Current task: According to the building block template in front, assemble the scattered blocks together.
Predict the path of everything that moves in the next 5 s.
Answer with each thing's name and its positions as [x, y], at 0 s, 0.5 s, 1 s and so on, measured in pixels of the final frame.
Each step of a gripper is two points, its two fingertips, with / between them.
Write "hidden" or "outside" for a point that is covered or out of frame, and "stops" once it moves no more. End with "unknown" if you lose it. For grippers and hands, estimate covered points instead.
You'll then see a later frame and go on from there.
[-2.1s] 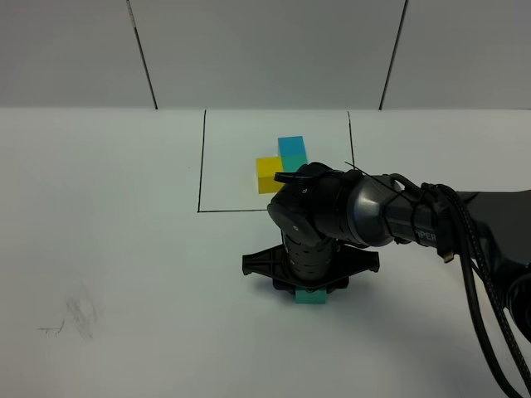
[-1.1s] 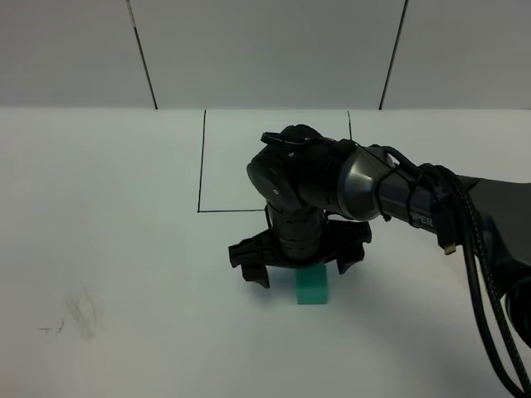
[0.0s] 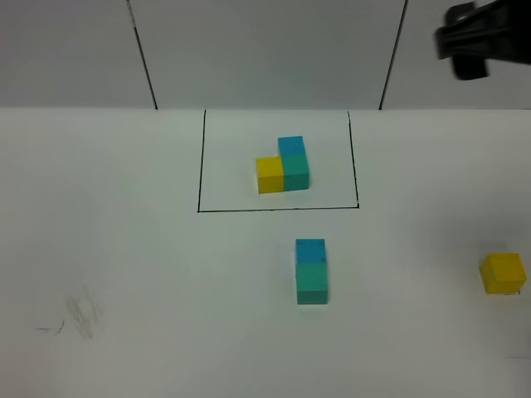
yellow cube: [503, 274] [503, 274] [503, 274] [503, 274] [503, 274] [503, 274] [503, 274] [503, 274] [477, 266] [430, 251] [349, 247]
black robot gripper: [475, 78]/[529, 72] outside outside [517, 250]/[529, 245] [499, 256]/[529, 250] [489, 267]/[529, 260] [486, 274]/[529, 266] [484, 279]/[529, 271] [460, 276]/[498, 263] [420, 266]/[440, 244] [346, 263]/[354, 237]

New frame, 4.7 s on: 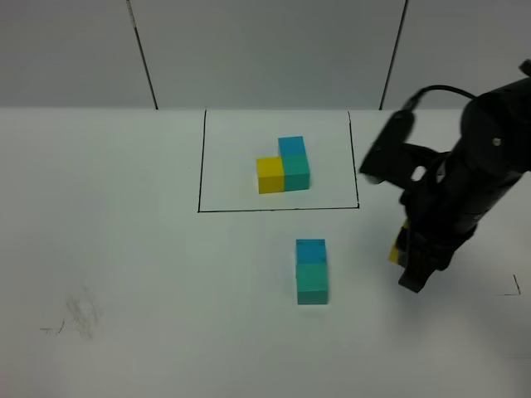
yellow cube: [409, 245] [302, 248] [255, 256] [254, 266] [259, 270] [267, 270] [271, 274] [274, 279] [278, 283] stops
black robot gripper: [402, 261]/[415, 236] [301, 265]/[305, 238] [255, 272]/[256, 245] [254, 283]/[255, 255] [259, 285]/[260, 258] [267, 284]/[268, 257] [272, 287]/[272, 260] [275, 291]/[276, 265] [279, 296]/[280, 269] stops

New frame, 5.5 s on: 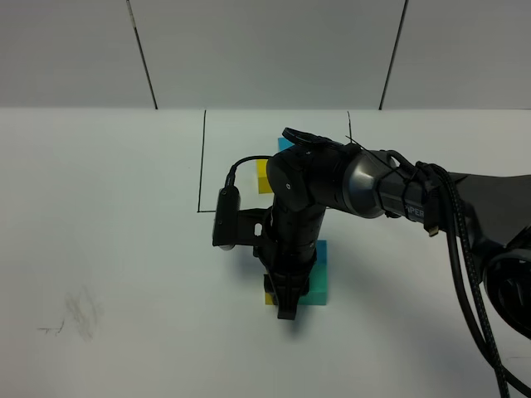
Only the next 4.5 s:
black robot gripper: [280, 298]/[281, 271] [281, 296]/[283, 260] [281, 295]/[285, 248] [345, 222]/[358, 176] [431, 124]/[455, 86] outside outside outside outside outside

